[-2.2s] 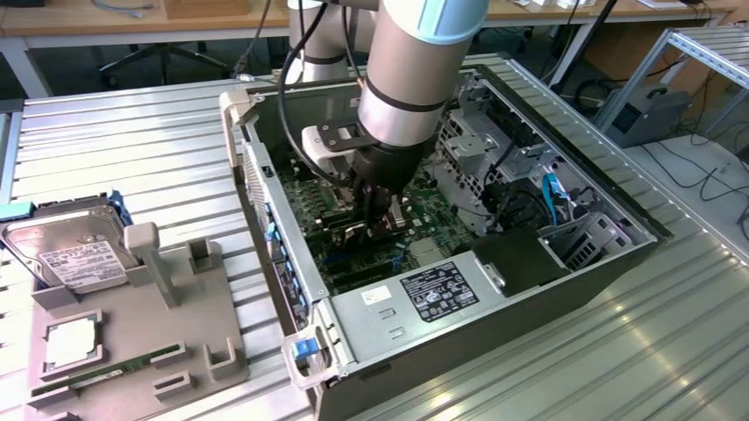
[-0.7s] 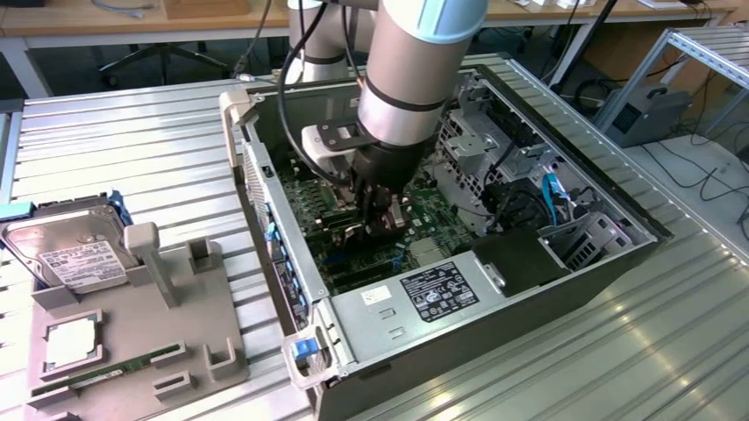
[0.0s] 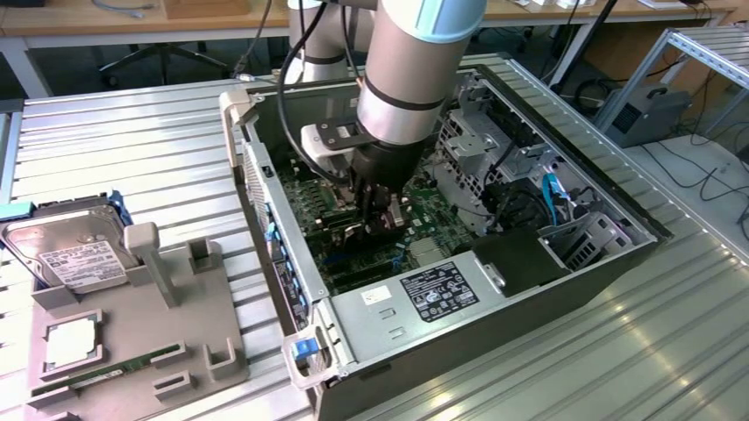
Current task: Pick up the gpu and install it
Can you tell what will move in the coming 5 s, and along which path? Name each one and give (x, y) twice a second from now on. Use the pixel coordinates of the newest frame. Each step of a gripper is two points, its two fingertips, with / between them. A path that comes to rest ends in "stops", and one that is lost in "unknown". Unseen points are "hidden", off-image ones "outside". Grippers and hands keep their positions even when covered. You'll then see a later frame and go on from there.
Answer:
gripper: (361, 219)/(366, 229) (358, 220)/(363, 231) (358, 222)/(362, 232) (355, 214)/(366, 238) (356, 202)/(369, 233) (359, 183)/(373, 214) (361, 171)/(376, 203) (363, 159)/(379, 191) stops

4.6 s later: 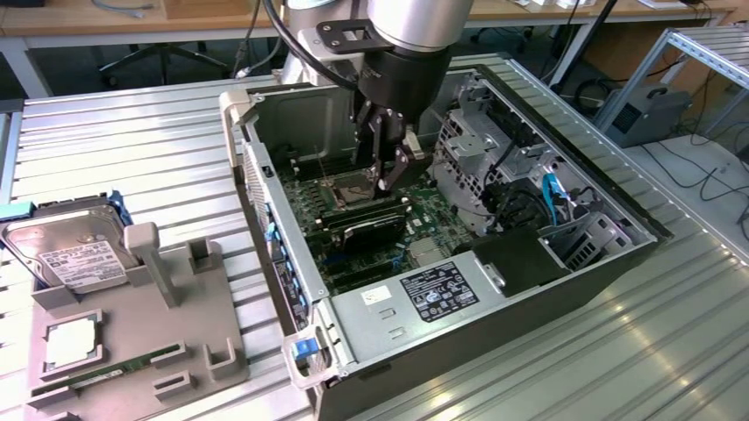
gripper: (363, 159)/(379, 191) (365, 163)/(377, 188) (368, 171)/(373, 182) (370, 176)/(370, 176) (369, 182)/(369, 183) (365, 196)/(366, 196) (360, 202)/(361, 202) (357, 206)/(358, 207) (357, 211)/(357, 211) stops

